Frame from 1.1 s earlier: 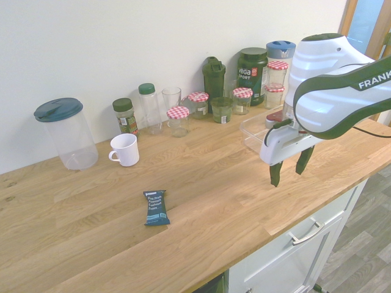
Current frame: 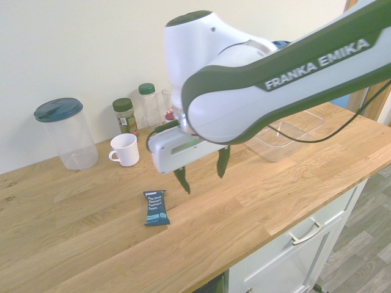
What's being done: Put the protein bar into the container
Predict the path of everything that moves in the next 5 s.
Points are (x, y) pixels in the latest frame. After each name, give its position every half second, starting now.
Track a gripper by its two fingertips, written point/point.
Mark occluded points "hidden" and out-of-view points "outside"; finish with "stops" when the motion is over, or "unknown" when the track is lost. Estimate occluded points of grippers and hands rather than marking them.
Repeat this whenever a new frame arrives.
blue protein bar: (156, 209) (156, 209) (156, 209) (156, 209) (156, 209) (156, 209) (156, 209) (157, 209) (167, 196) (209, 159) (257, 127)
robot gripper: (189, 193)/(221, 178) (171, 197)/(203, 183) (153, 201)/(184, 188) (136, 204)/(167, 193) (137, 205)/(167, 194) (139, 206)/(167, 195) (144, 205)/(162, 197) (147, 204)/(159, 199) (157, 191)/(168, 186) (197, 153)/(207, 149) (244, 122)/(254, 119)

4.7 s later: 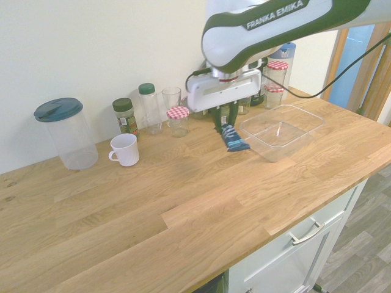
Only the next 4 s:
blue protein bar: (233, 139) (277, 116) (290, 116) (297, 118) (297, 122) (296, 126) (294, 127) (288, 133) (280, 140)
robot gripper: (221, 132)/(230, 129) (265, 112)/(274, 110) (277, 112)/(286, 110) (283, 114)/(292, 112) (284, 118)/(292, 116) (283, 122)/(292, 120) (282, 125)/(291, 122) (278, 125)/(289, 122) (274, 125)/(287, 122)

